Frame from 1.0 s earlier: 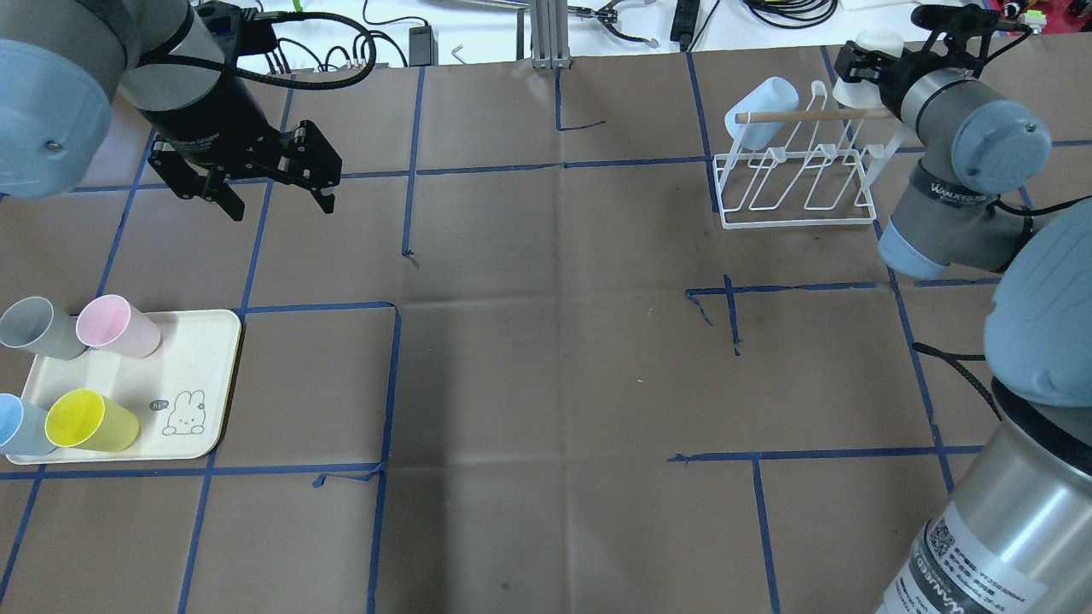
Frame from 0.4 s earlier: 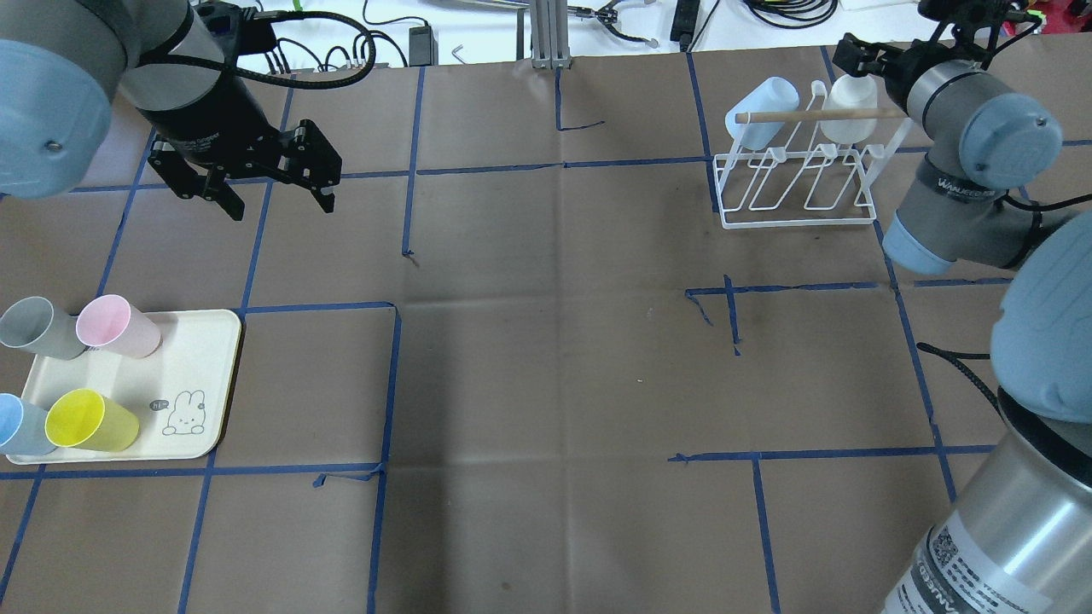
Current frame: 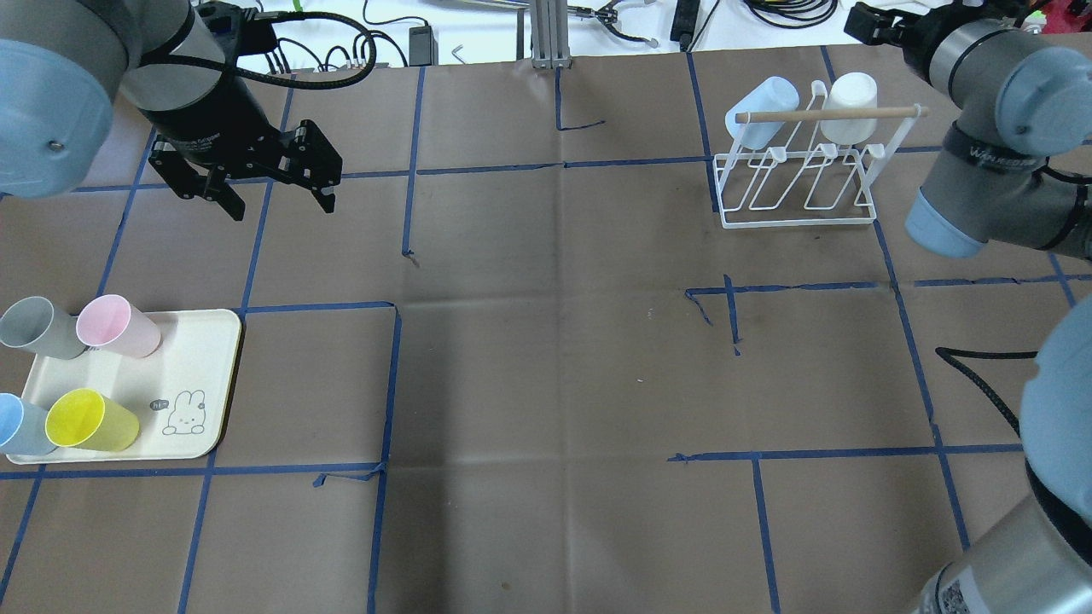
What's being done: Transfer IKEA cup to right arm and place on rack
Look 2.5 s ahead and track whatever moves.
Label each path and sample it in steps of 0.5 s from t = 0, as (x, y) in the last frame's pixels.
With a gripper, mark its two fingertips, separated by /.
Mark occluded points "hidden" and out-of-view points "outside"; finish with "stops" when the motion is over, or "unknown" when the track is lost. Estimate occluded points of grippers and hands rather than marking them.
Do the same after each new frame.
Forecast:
robot's right gripper: (858, 11)/(925, 19) (833, 19)/(902, 29) (776, 105)/(847, 121) (752, 200)/(833, 212) (774, 218)/(869, 224) (771, 224)/(867, 229)

